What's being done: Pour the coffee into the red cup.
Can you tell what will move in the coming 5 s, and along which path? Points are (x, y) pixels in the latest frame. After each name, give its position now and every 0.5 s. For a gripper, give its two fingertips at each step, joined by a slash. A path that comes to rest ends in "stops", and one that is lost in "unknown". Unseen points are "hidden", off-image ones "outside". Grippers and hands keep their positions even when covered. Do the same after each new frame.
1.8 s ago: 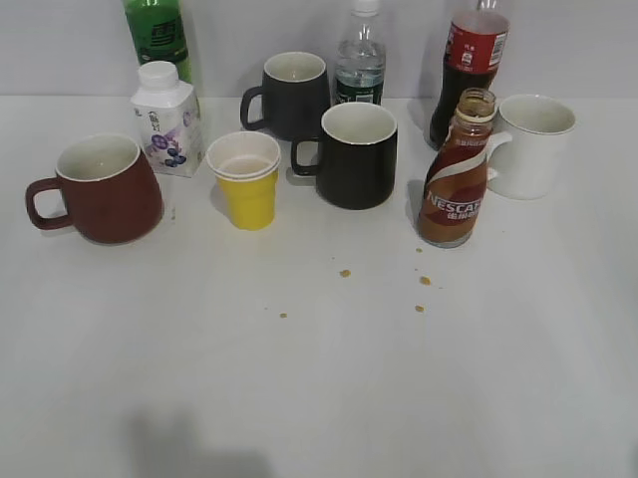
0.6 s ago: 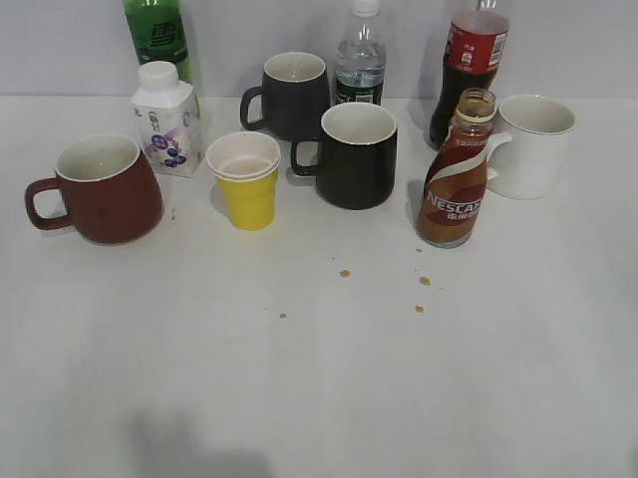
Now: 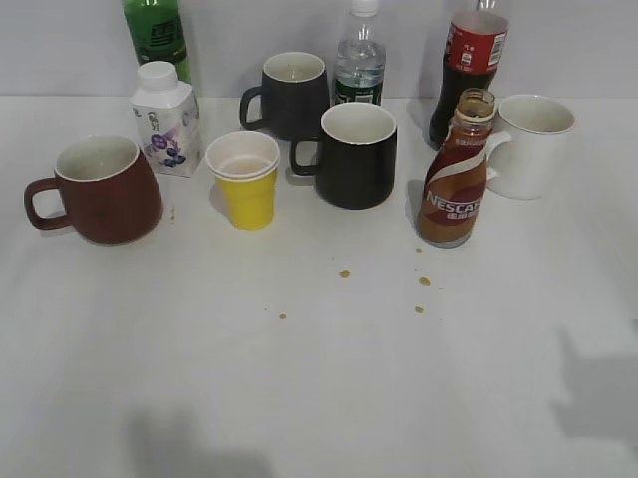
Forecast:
red mug: (102, 189) (102, 189) (102, 189) (102, 189) (102, 188) (101, 187) (94, 176) (88, 166) (131, 191) (205, 238) (249, 241)
brown Nescafe coffee bottle: (458, 172) (458, 172) (458, 172) (458, 172) (458, 172) (458, 172) (458, 172) (458, 172) (458, 172) (459, 171) (446, 144)
robot's left gripper: outside outside outside/(30, 209) (3, 211)/(39, 211) (10, 193)/(45, 193) (45, 182)/(66, 183) (74, 171)/(81, 172) (35, 154)/(43, 154) (82, 166)/(90, 168) (164, 196)/(171, 200) (193, 209)/(200, 213)
robot's right gripper: outside outside (576, 149)/outside (576, 148)/outside (571, 155)/(636, 138) (568, 158)/(635, 141) (562, 167)/(627, 151) (481, 193)/(542, 176) (435, 200)/(489, 183) (417, 203)/(468, 190) (413, 192)/(455, 182)

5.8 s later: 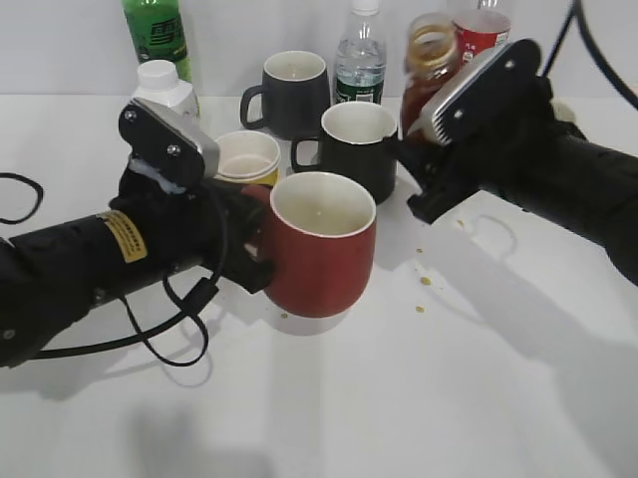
red mug: (313, 243) (322, 233) (326, 232) (325, 241) (322, 252) (319, 265) (317, 284) (313, 293) (312, 295) (312, 296) (311, 285)
brown Nescafe coffee bottle: (427, 100) (402, 103) (390, 108) (386, 115) (383, 123) (381, 130) (379, 132) (380, 133) (379, 133) (379, 131) (380, 124)
robot's left gripper: (273, 197)/(278, 201) (284, 192)/(289, 196) (286, 180)/(291, 184) (286, 178)/(291, 183) (277, 195)/(282, 200) (284, 201)/(289, 206) (286, 214)/(291, 219) (279, 224)/(284, 230) stops
robot's right gripper: (391, 142)/(428, 103) (372, 125)/(398, 74) (368, 132)/(383, 76) (371, 132)/(379, 75) (374, 131)/(375, 75) (375, 128)/(373, 73) (375, 125)/(371, 71) (376, 125)/(370, 71) (375, 119)/(367, 66) (375, 117)/(367, 64) (374, 123)/(372, 68)

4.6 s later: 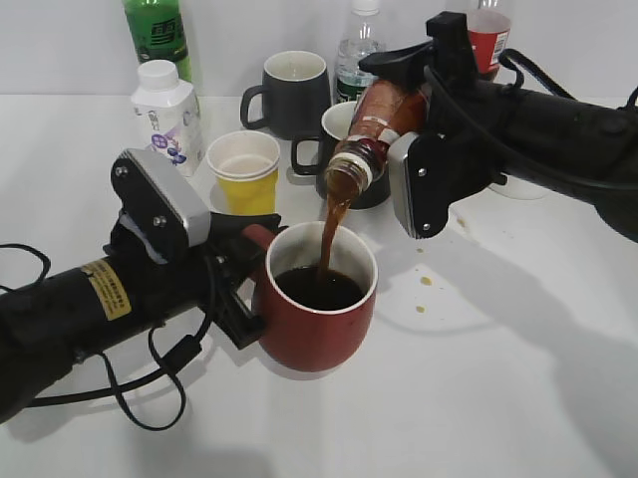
red mug: (312, 296) (309, 279) (243, 230) (174, 181) (96, 137) (96, 160) (121, 180) (123, 182) stops
brown Nescafe coffee bottle: (379, 130) (380, 121) (421, 104) (463, 87) (506, 79) (509, 94) (509, 96) (511, 100) (501, 137) (490, 160) (483, 166)
robot's left gripper: (278, 226)/(283, 231) (272, 211)/(277, 216) (236, 189)/(243, 193) (118, 131)/(126, 133) (19, 126)/(27, 126) (17, 149)/(25, 149) (60, 173)/(67, 174) (45, 171)/(75, 174) (41, 176)/(75, 178) (39, 185)/(81, 185) (35, 186)/(77, 183)
robot's right gripper: (375, 117)/(368, 64) (374, 128)/(375, 71) (362, 107)/(387, 53) (417, 44)/(467, 22) (458, 106)/(508, 98) (460, 132)/(509, 123) (460, 130)/(510, 121) (460, 130)/(511, 122) (457, 167)/(506, 159) (446, 187)/(492, 181) (430, 191)/(483, 182)

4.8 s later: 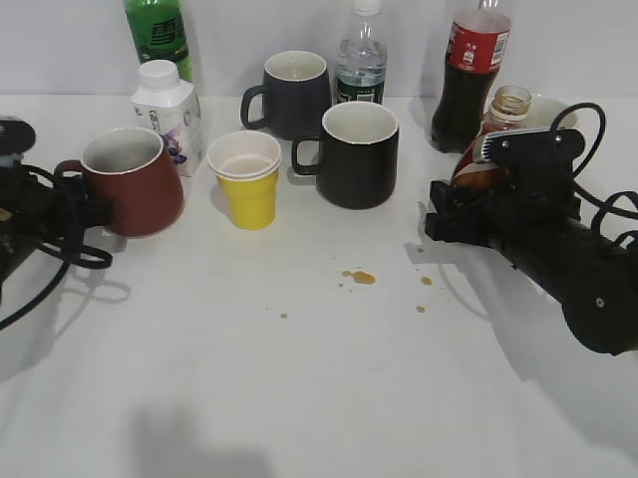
robot's left gripper: (36, 186)/(79, 185) (40, 187)/(82, 183) (55, 196)/(96, 191) (80, 228)/(121, 227) (19, 242)/(60, 259) outside outside stops
robot's right gripper: (436, 190)/(482, 183) (435, 201)/(489, 192) (464, 220)/(522, 213) (473, 245)/(532, 237) (501, 289)/(561, 268) outside outside stops

